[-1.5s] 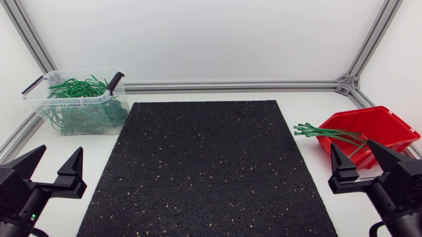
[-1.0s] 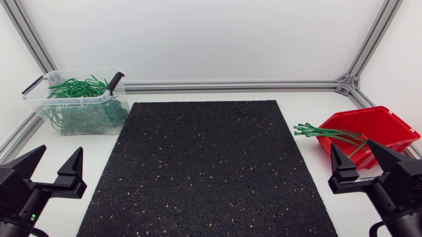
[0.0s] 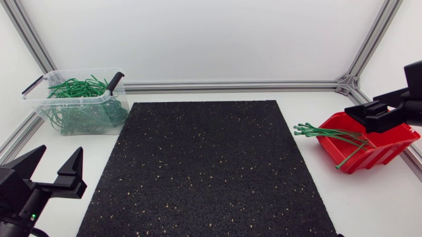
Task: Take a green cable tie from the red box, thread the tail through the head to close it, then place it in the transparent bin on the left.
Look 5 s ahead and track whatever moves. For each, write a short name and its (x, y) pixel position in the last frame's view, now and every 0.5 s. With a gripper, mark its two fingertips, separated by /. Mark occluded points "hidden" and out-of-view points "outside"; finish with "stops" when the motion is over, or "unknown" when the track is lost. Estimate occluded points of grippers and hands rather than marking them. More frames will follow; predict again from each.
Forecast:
green cable tie: (353, 153) (353, 153) (353, 153) (353, 153) (352, 152) (351, 153) (350, 155) (349, 155) (349, 155) (349, 154) (353, 135)
robot's right gripper: (341, 110)/(373, 99) (342, 146)/(350, 120) (351, 173)/(346, 145) (345, 176)/(342, 159) (343, 165)/(343, 157) (338, 164)/(338, 163) (341, 147)/(341, 146) (341, 168)/(341, 153) (337, 167)/(338, 154) (337, 162)/(337, 160) (342, 135)/(342, 135)

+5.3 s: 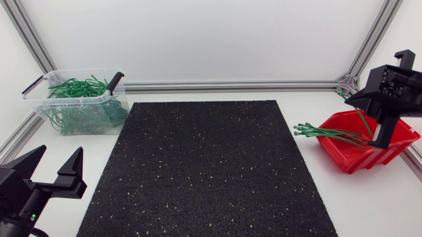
green cable tie: (358, 113) (322, 141) (272, 162) (222, 184) (214, 181) (208, 179) (208, 176) (206, 172) stops
robot's left gripper: (47, 146)/(86, 149) (47, 147)/(86, 149) (47, 146)/(86, 148) (70, 139)/(101, 143) (100, 108)/(122, 124) (147, 115)/(147, 124) (186, 124)/(184, 138) (199, 123)/(199, 136) (201, 125)/(202, 131) (203, 120)/(204, 124) (205, 122)/(205, 125)
robot's right gripper: (343, 103)/(343, 103) (300, 114)/(300, 114) (241, 151)/(241, 151) (205, 157)/(205, 157) (197, 145)/(197, 145) (196, 143)/(196, 143) (196, 138)/(196, 138) (196, 135)/(196, 135) (196, 133)/(196, 133) (195, 138)/(195, 138) (195, 137)/(195, 137)

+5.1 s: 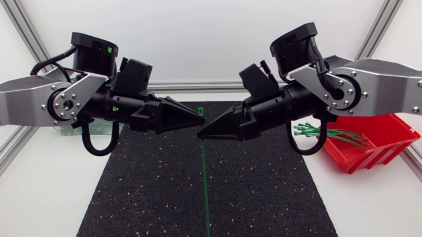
green cable tie: (205, 173) (206, 174) (206, 175) (197, 174) (189, 167) (183, 167) (179, 164) (174, 162) (172, 164) (172, 166) (173, 168)
robot's left gripper: (205, 122)/(205, 124) (204, 121)/(204, 122) (205, 123)/(205, 123) (205, 124)/(205, 124) (193, 112)/(194, 112) (183, 105)/(183, 105) (185, 104)/(185, 104) (178, 94)/(178, 94) (176, 98)/(176, 97) (174, 98)/(174, 98) (177, 100)/(177, 99)
robot's right gripper: (195, 136)/(195, 136) (197, 137)/(197, 137) (196, 138)/(196, 138) (193, 140)/(193, 140) (197, 145)/(205, 133) (220, 183)/(223, 149) (222, 159)/(221, 122) (213, 128)/(211, 89) (182, 172)/(167, 141) (176, 220)/(159, 204) (168, 222)/(162, 217)

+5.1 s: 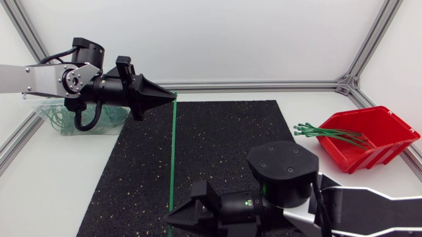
green cable tie: (173, 169) (176, 175) (178, 181) (181, 188) (185, 170) (189, 151) (191, 166) (194, 174) stops
robot's left gripper: (177, 100)/(177, 99) (174, 103)/(174, 103) (173, 120)/(173, 120) (183, 125)/(183, 124) (184, 117)/(184, 117) (186, 110)/(186, 110) (187, 111)/(187, 111) (180, 121)/(180, 121) (182, 124)/(182, 124) stops
robot's right gripper: (167, 222)/(162, 219) (164, 228)/(164, 228) (160, 227)/(160, 227) outside (167, 199)/(167, 199) (167, 138)/(167, 138) (167, 158)/(167, 158) (172, 162)/(172, 162) (176, 155)/(176, 155) (176, 150)/(176, 150) (175, 147)/(175, 147)

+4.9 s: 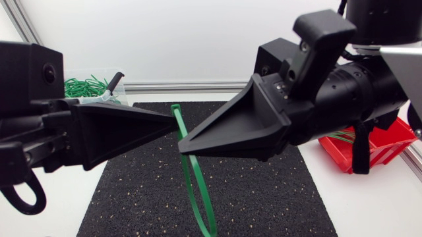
green cable tie: (195, 176) (193, 171) (188, 168) (188, 165) (190, 168) (196, 179) (196, 179) (196, 180) (197, 180) (189, 177) (173, 163)
robot's left gripper: (181, 126)/(181, 126) (187, 128)/(187, 128) (179, 129)/(180, 129) (181, 132)/(181, 133) (177, 129)/(177, 130) (186, 150)/(186, 151) (189, 154)/(189, 154) (188, 155)/(188, 155) (187, 157)/(188, 157) (185, 160)/(185, 161) (179, 160)/(179, 161)
robot's right gripper: (175, 148)/(175, 148) (170, 133)/(170, 133) (164, 126)/(164, 126) (161, 116)/(172, 138) (184, 86)/(192, 119) (179, 102)/(187, 127) (172, 123)/(180, 139) (175, 138)/(178, 144) (175, 142)/(175, 142) (172, 138)/(172, 138) (164, 123)/(164, 123)

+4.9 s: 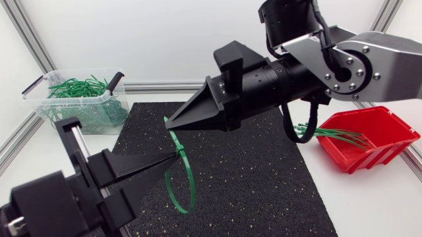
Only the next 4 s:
green cable tie: (180, 172) (147, 129) (67, 51) (63, 68) (69, 79) (74, 88) stops
robot's left gripper: (181, 159)/(181, 160) (144, 117)/(144, 118) (57, 39)/(57, 40) (55, 58)/(55, 58) (63, 84)/(75, 84) (56, 87)/(83, 87) (41, 102)/(76, 102) (41, 131)/(77, 131) (46, 143)/(83, 144)
robot's right gripper: (164, 124)/(164, 124) (174, 115)/(189, 121) (197, 125)/(221, 121) (225, 125)/(249, 116) (253, 125)/(278, 114) (304, 123)/(335, 112) (323, 132)/(360, 123) (328, 141)/(366, 137) (329, 143)/(368, 142)

